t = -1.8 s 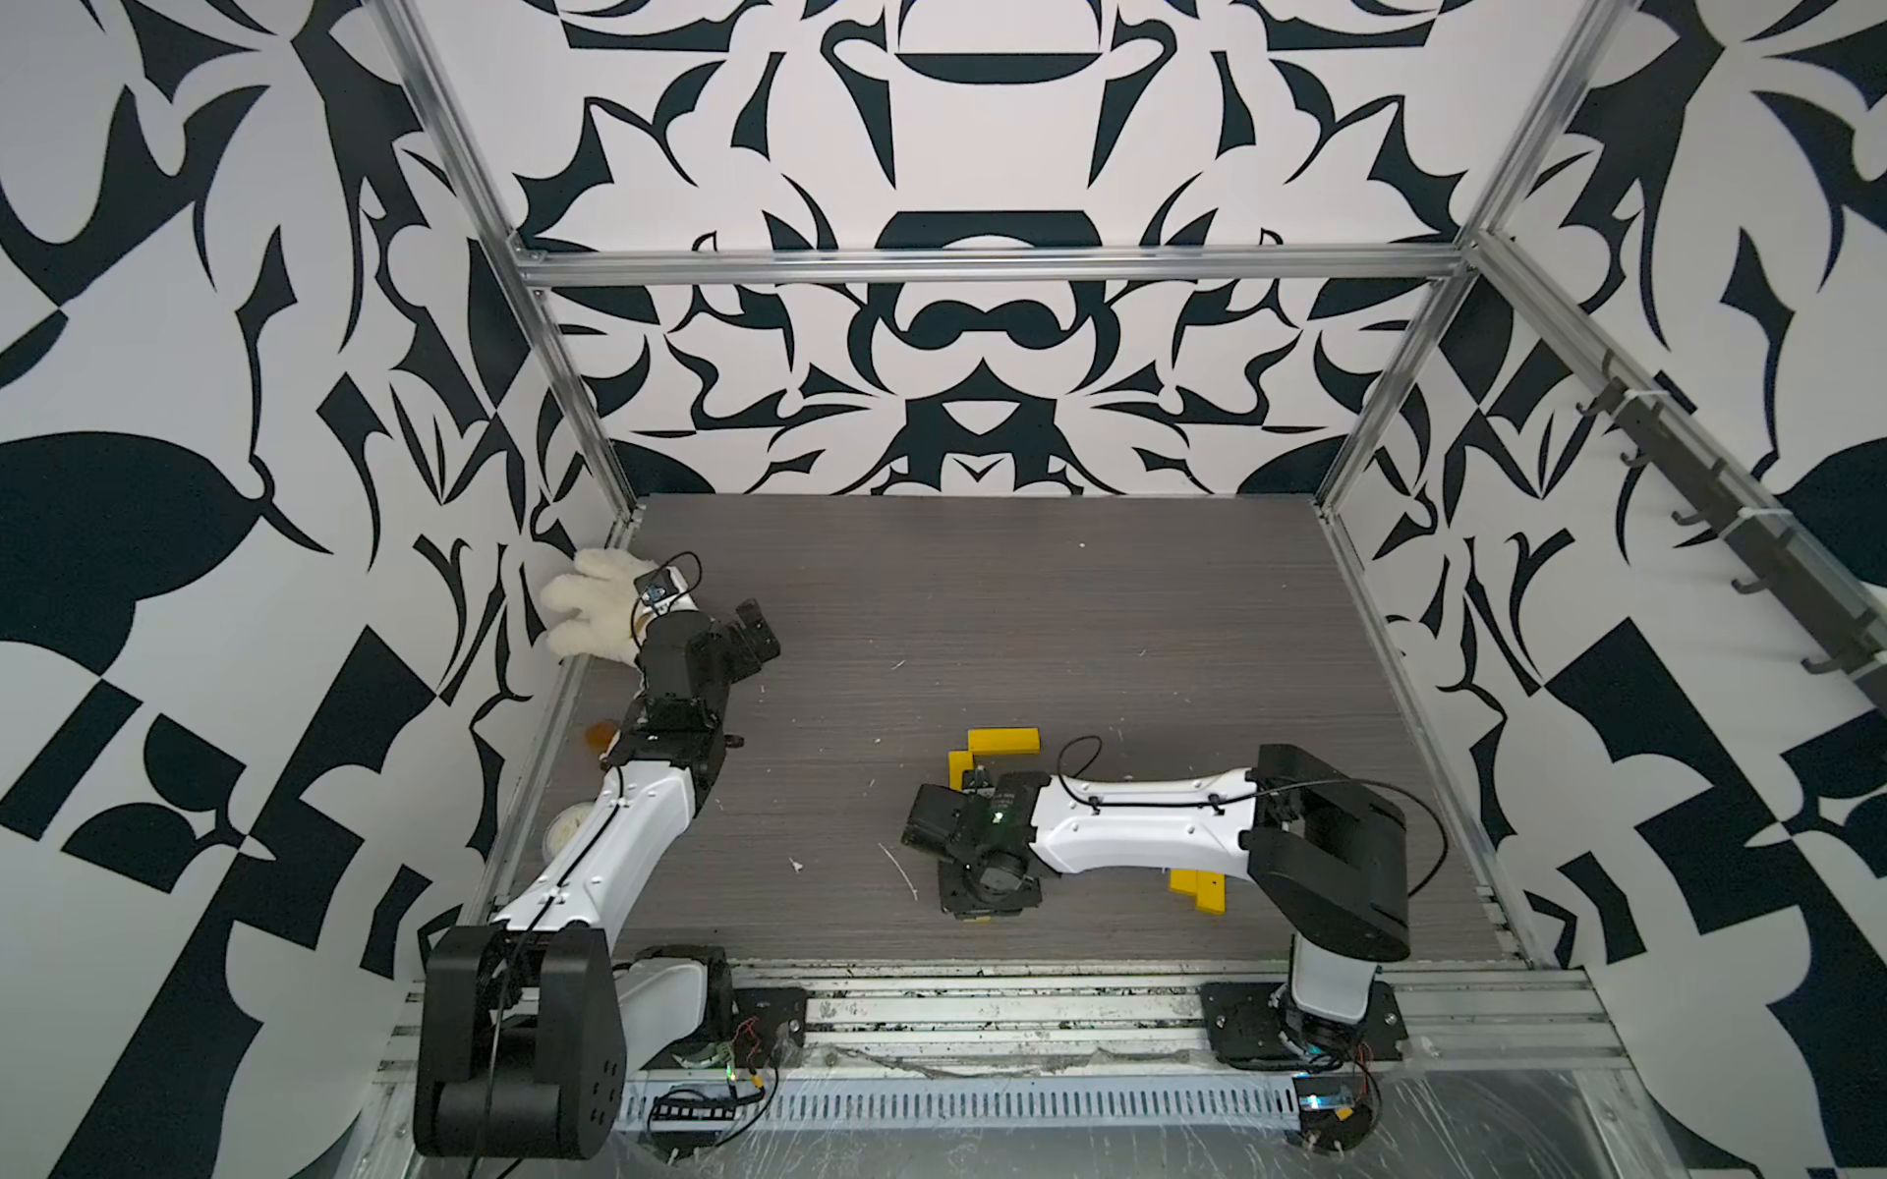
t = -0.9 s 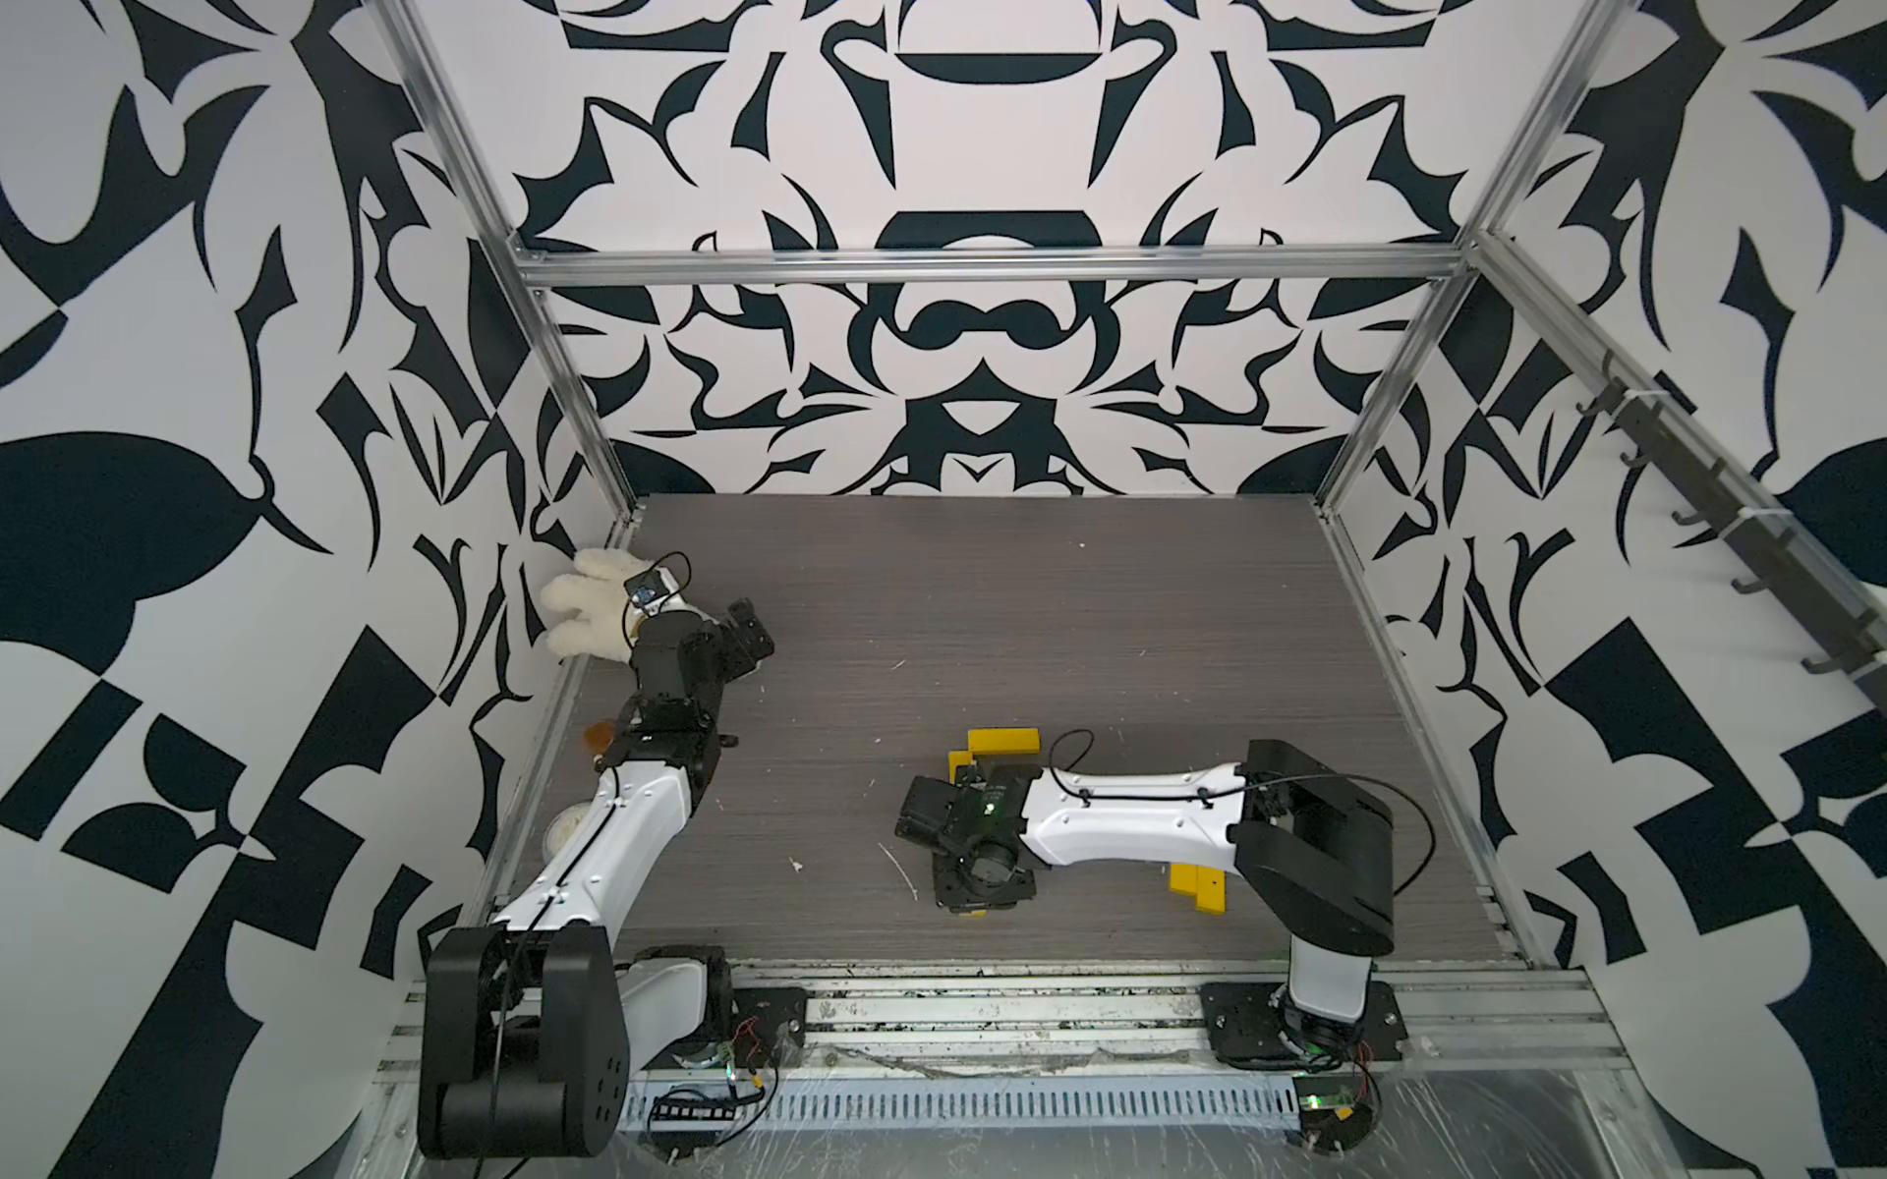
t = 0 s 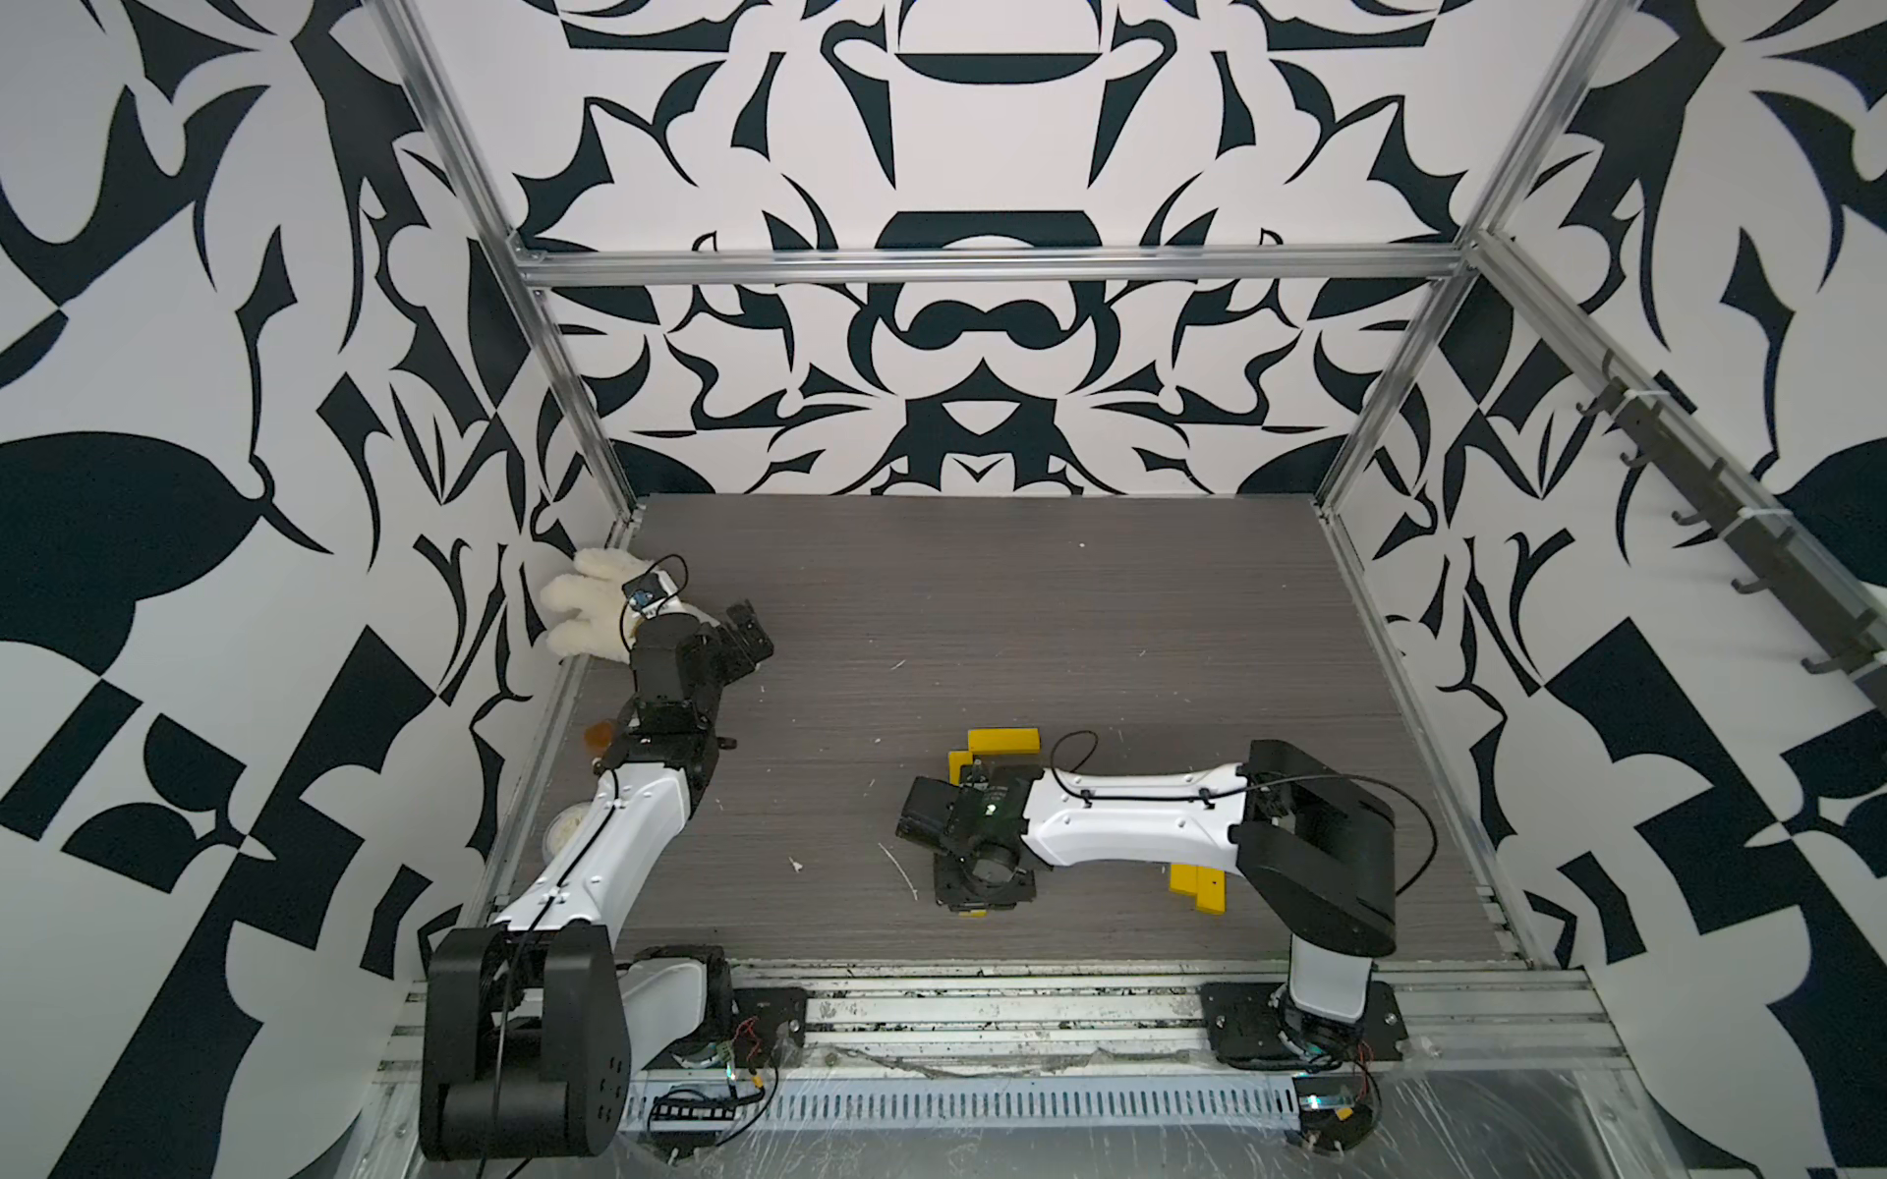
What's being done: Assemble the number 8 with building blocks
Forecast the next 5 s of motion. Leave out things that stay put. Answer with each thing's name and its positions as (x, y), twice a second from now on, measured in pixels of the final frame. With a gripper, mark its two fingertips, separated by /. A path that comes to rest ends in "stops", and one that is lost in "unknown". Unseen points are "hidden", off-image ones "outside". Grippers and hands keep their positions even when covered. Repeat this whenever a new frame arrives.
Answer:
yellow block: hidden (1138, 822) (1138, 822) hidden hidden hidden (1138, 822) (1138, 822) (1125, 813) (1111, 774) (1095, 769)
left gripper: (743, 604)/(770, 648) (743, 604)/(770, 648) (743, 604)/(770, 648) (740, 607)/(767, 651) (761, 568)/(783, 614) (770, 550)/(791, 598) stops
right gripper: (955, 875)/(991, 875) (955, 870)/(991, 870) (947, 870)/(997, 870) (993, 831)/(1013, 858) (1052, 812)/(1068, 858) (1089, 814)/(1112, 846) (1112, 831)/(1147, 827) (1121, 828)/(1157, 813) (1108, 807)/(1143, 799) (1099, 768)/(1132, 764) (1084, 761)/(1116, 759)

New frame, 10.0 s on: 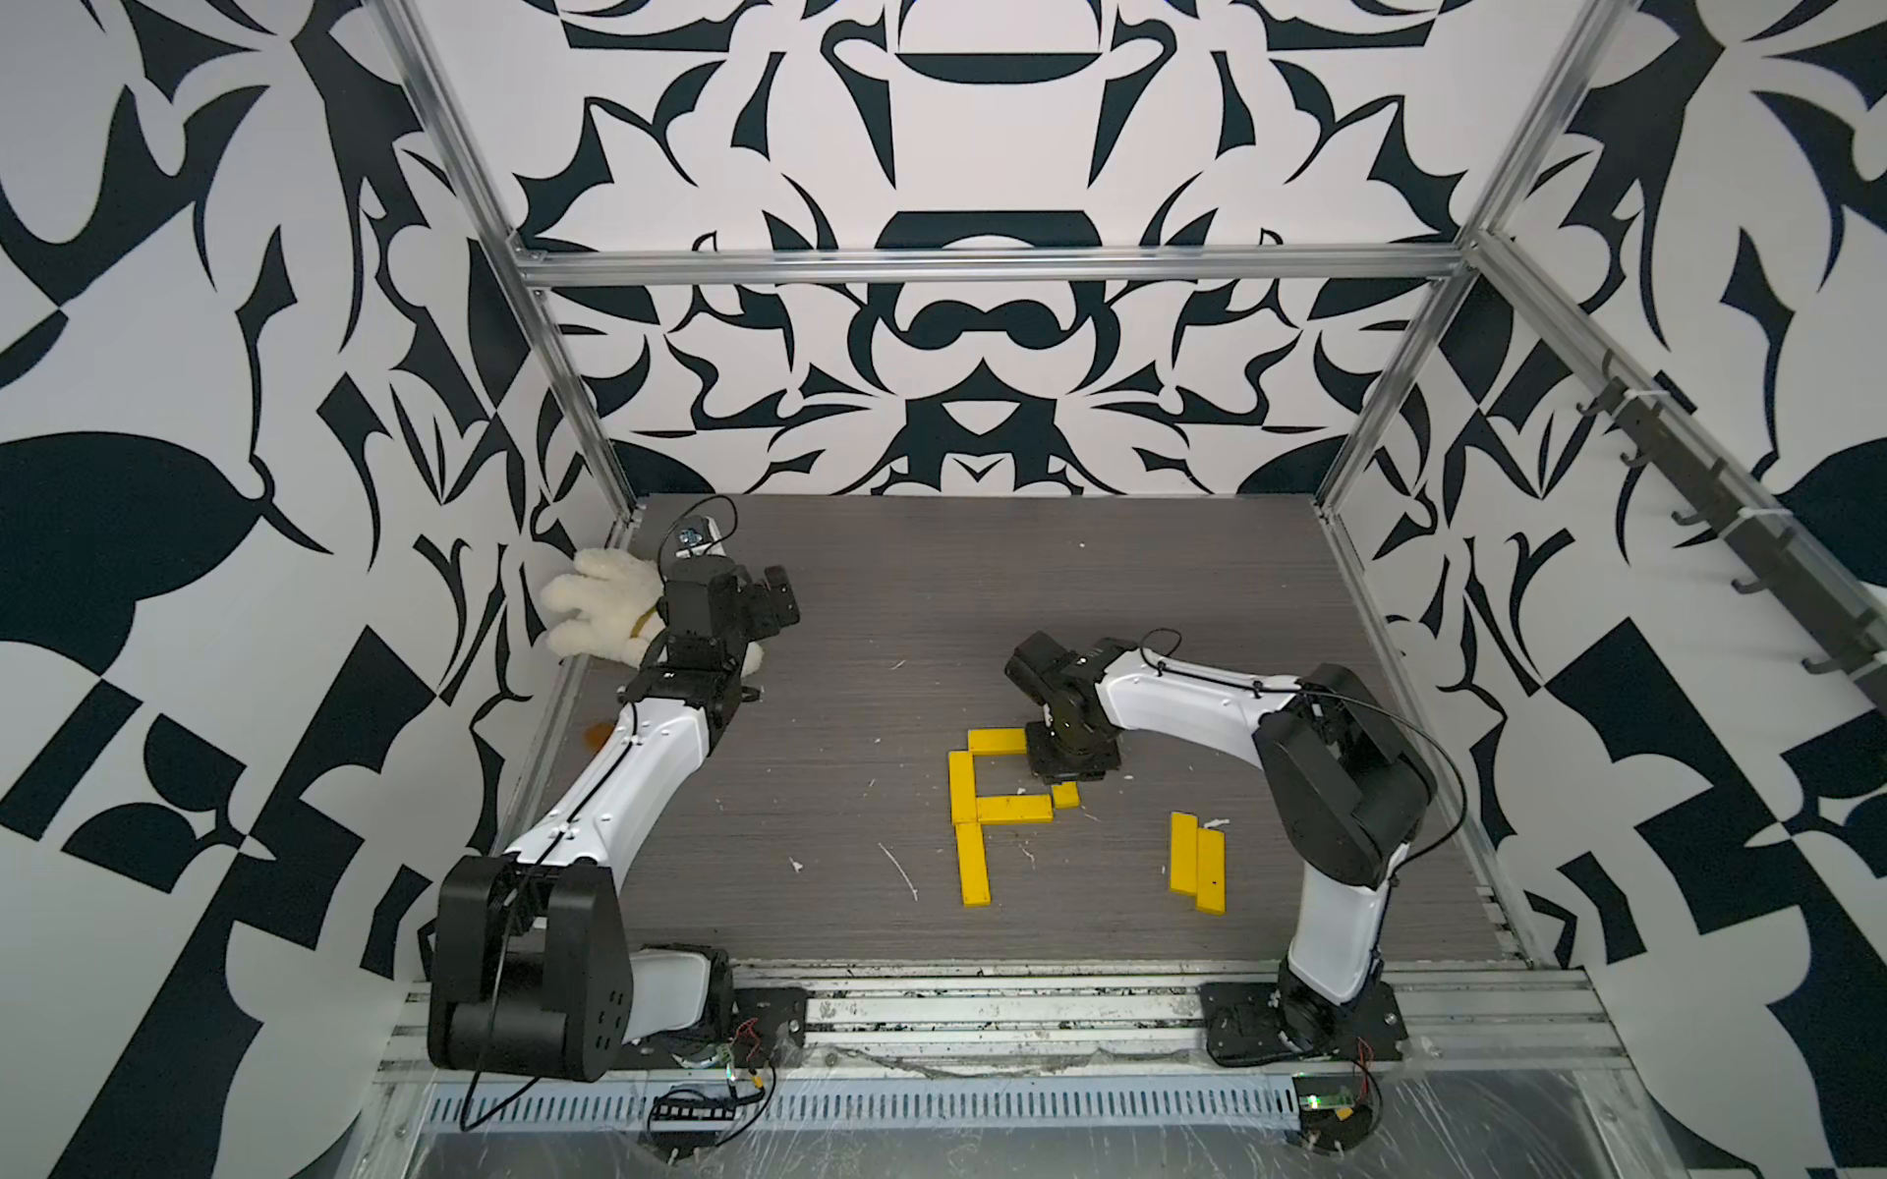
yellow block: (1182, 855) (1182, 855) (1182, 855) (1182, 855) (1182, 855) (1182, 855) (1180, 853) (1175, 849) (1161, 848) (1116, 857) (1093, 849)
right gripper: (1044, 772)/(1079, 769) (1043, 773)/(1080, 770) (1041, 768)/(1083, 764) (1093, 802)/(1137, 799) (1155, 853)/(1199, 854) (1161, 862)/(1202, 864) (1162, 857)/(1199, 860) (1158, 853)/(1193, 856) (1143, 854)/(1179, 856) (1098, 866)/(1134, 863) (1076, 855)/(1111, 852)

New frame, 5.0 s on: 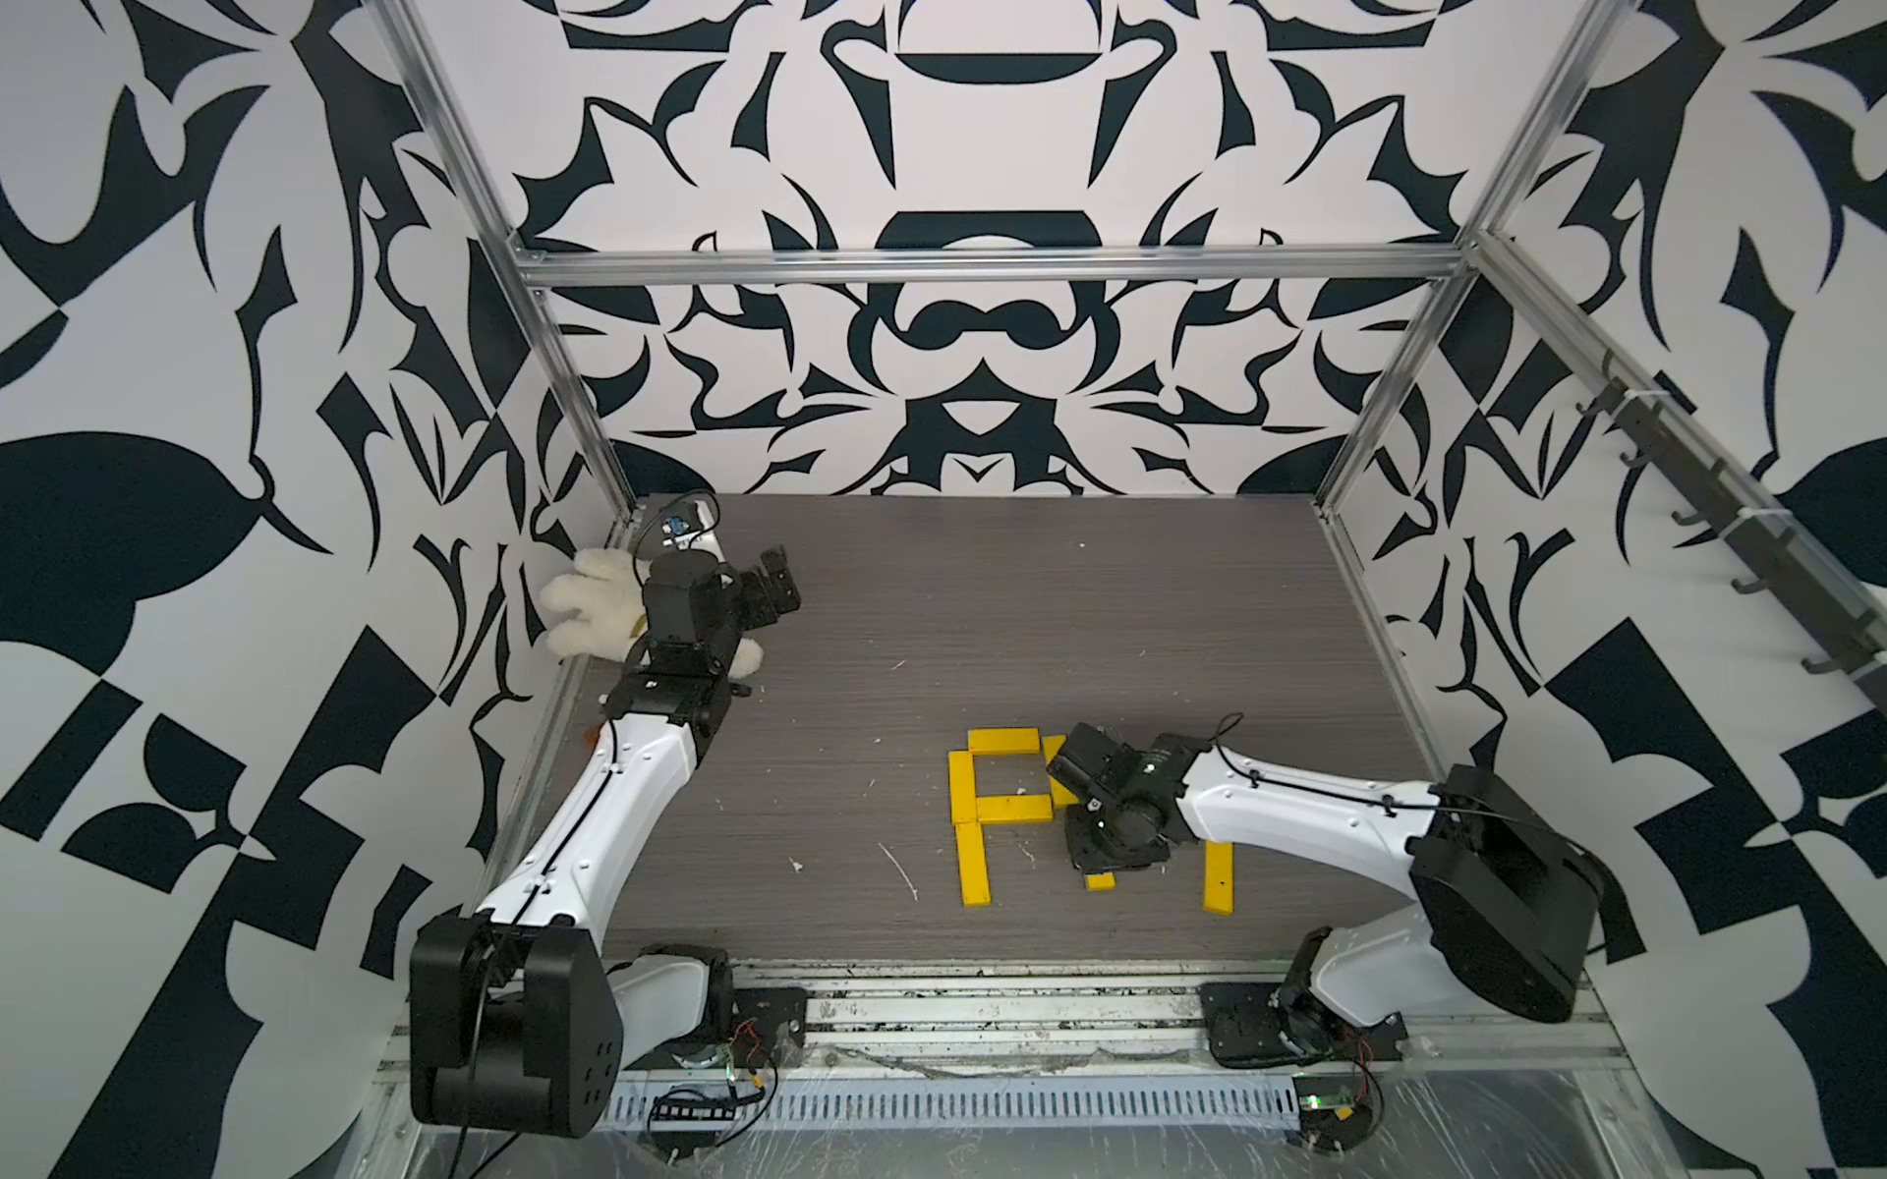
right gripper: (1076, 855)/(1112, 852) (1067, 861)/(1103, 858) (1061, 855)/(1097, 852) (1058, 855)/(1094, 852) (1058, 855)/(1094, 852) (1058, 855)/(1093, 852) (1055, 858)/(1092, 855) (1071, 861)/(1115, 860) (1161, 878)/(1203, 886) (1197, 885)/(1240, 896) (1197, 887)/(1243, 896)

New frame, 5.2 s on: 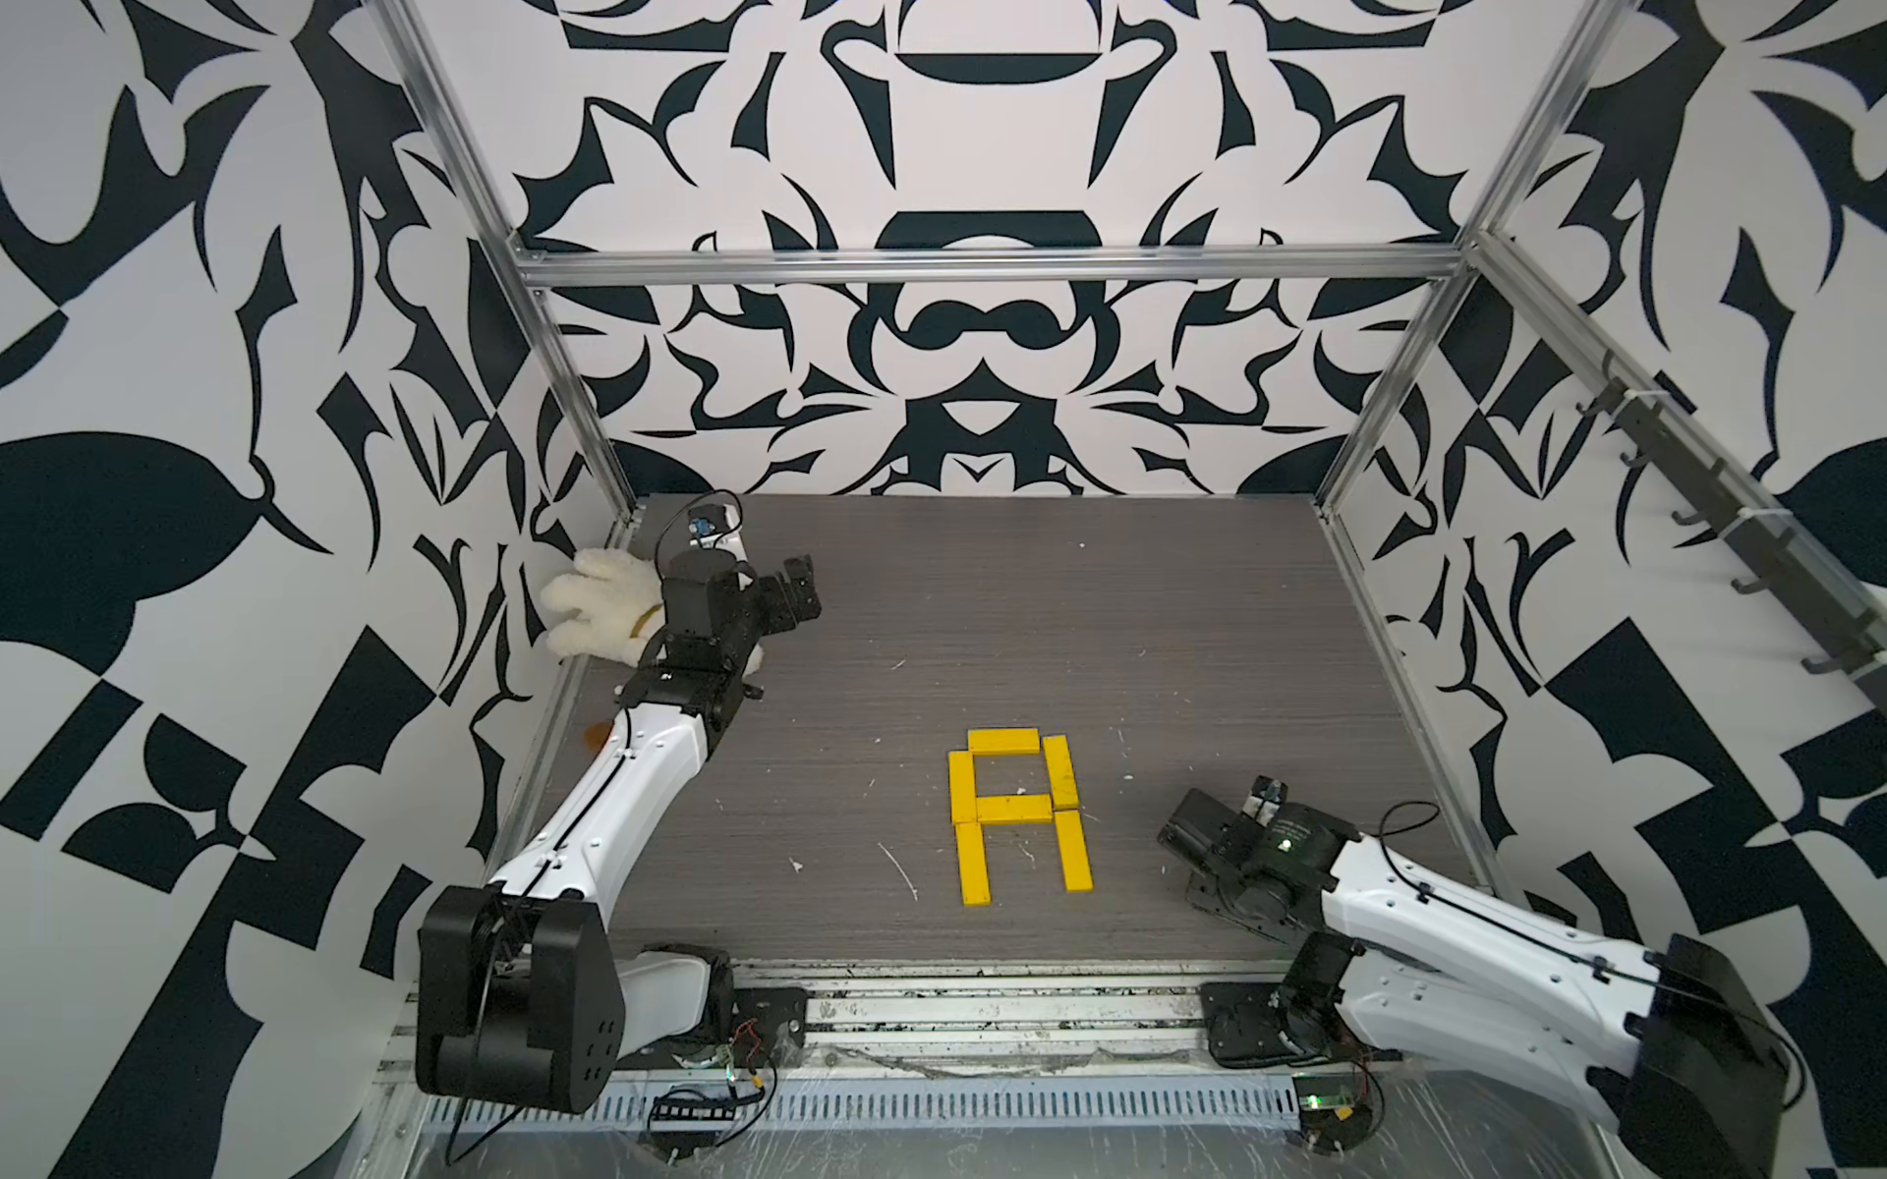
yellow block: hidden hidden hidden hidden hidden hidden hidden hidden (933, 700) (896, 830) (877, 895)
left gripper: (805, 560)/(817, 610) (805, 560)/(817, 610) (805, 560)/(817, 610) (797, 561)/(810, 611) (788, 563)/(803, 613) (778, 560)/(793, 608) (775, 556)/(790, 606) (772, 554)/(787, 604) (767, 555)/(783, 605) (754, 565)/(773, 619) (747, 567)/(768, 624)
right gripper: (1197, 887)/(1244, 896) (1196, 878)/(1243, 887) (1194, 870)/(1241, 878) (1205, 869)/(1250, 880) (1214, 883)/(1253, 890) (1180, 831)/(1212, 846) (1122, 715)/(1148, 735) (1019, 650)/(1042, 650) (936, 731)/(959, 712) (909, 849)/(933, 828) (939, 836)/(969, 822)

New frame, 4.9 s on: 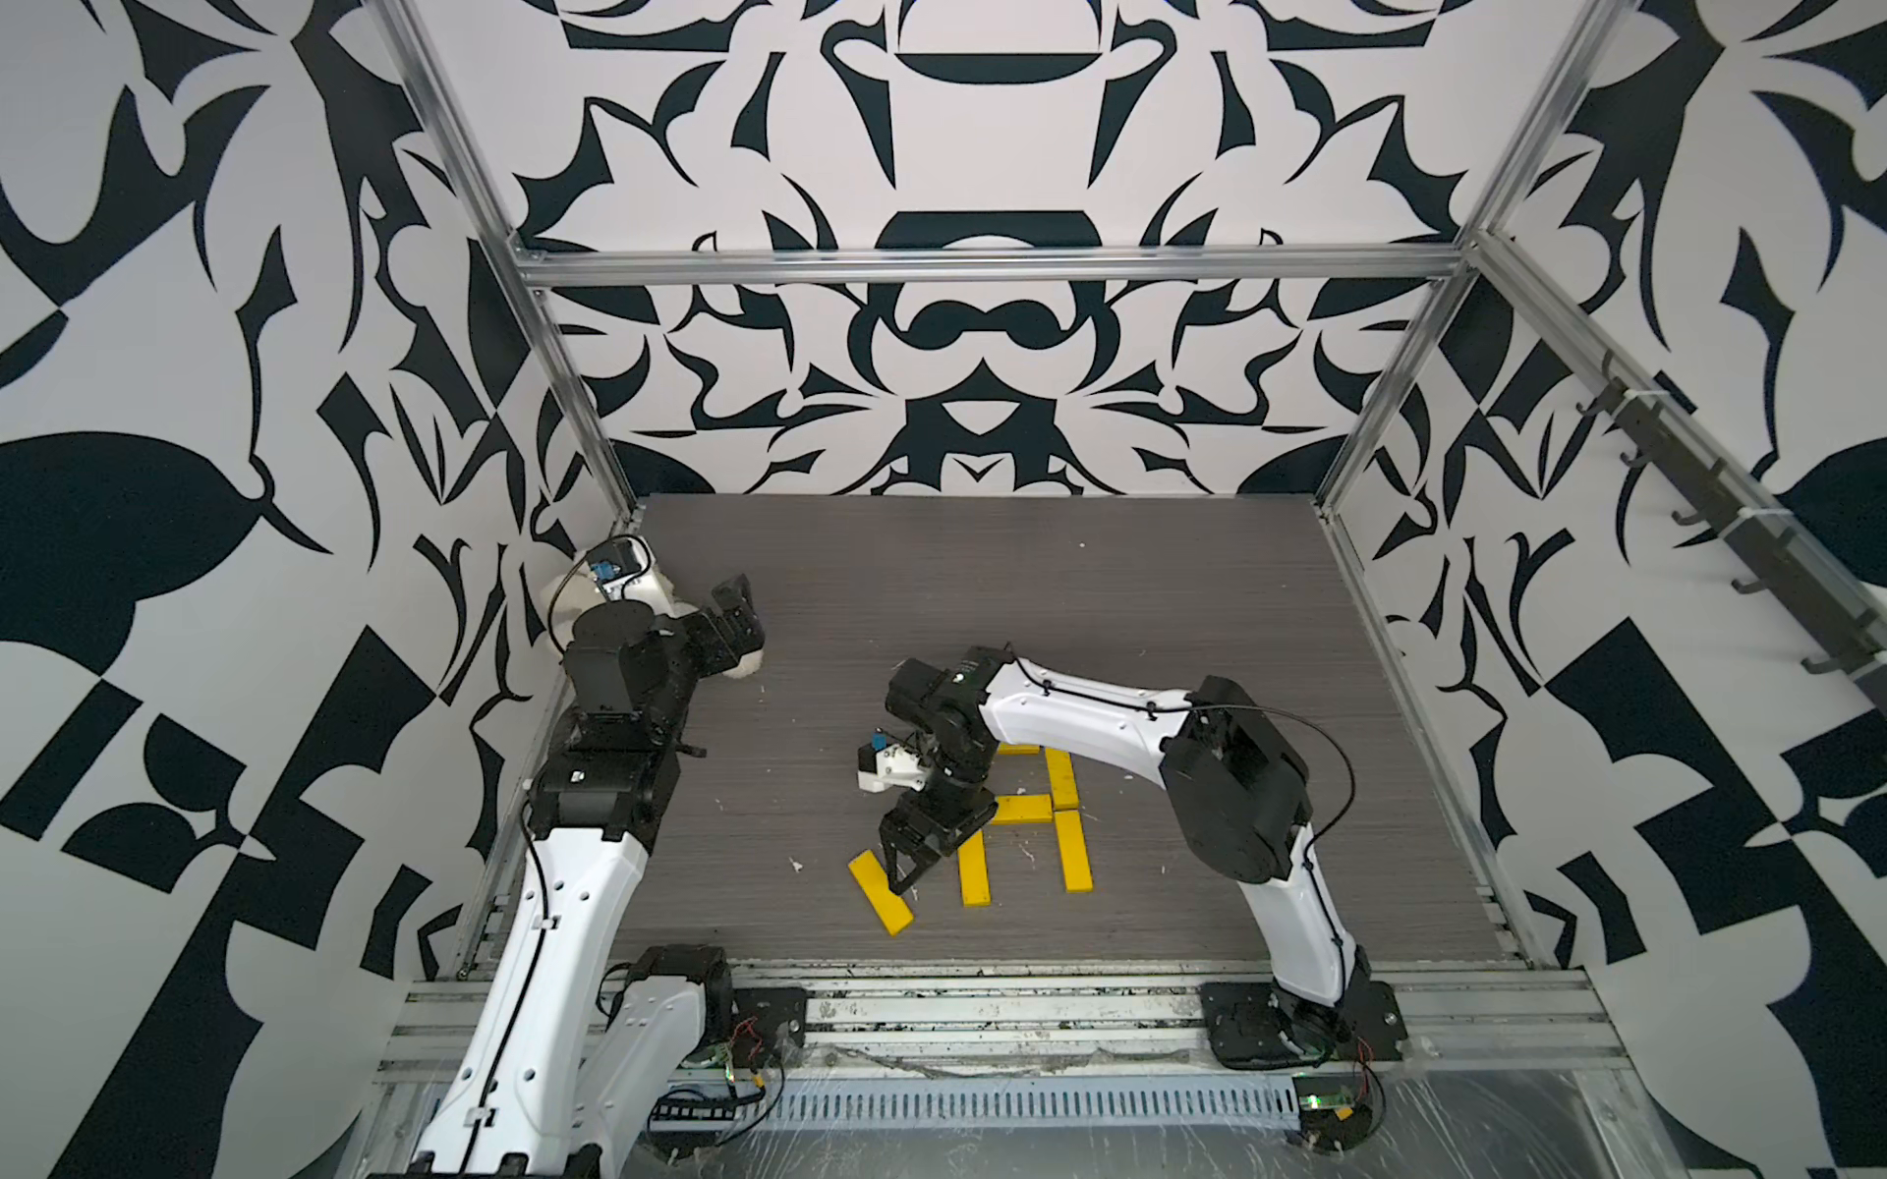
left gripper: (737, 581)/(758, 640) (774, 531)/(795, 581) (815, 625)/(850, 646) (856, 865)/(904, 854) (865, 923)/(907, 915) (857, 923)/(897, 916) (855, 917)/(894, 908) (852, 908)/(896, 897) (830, 845)/(892, 829) (847, 851)/(913, 858) (849, 914)/(899, 899)
right gripper: (893, 887)/(926, 861) (1065, 694)/(1087, 716) (1168, 586)/(1183, 635) (1150, 608)/(1164, 651) (1147, 604)/(1162, 647) (1151, 605)/(1166, 649) (1161, 607)/(1176, 651) (1167, 610)/(1182, 654) (1171, 622)/(1186, 667) stops

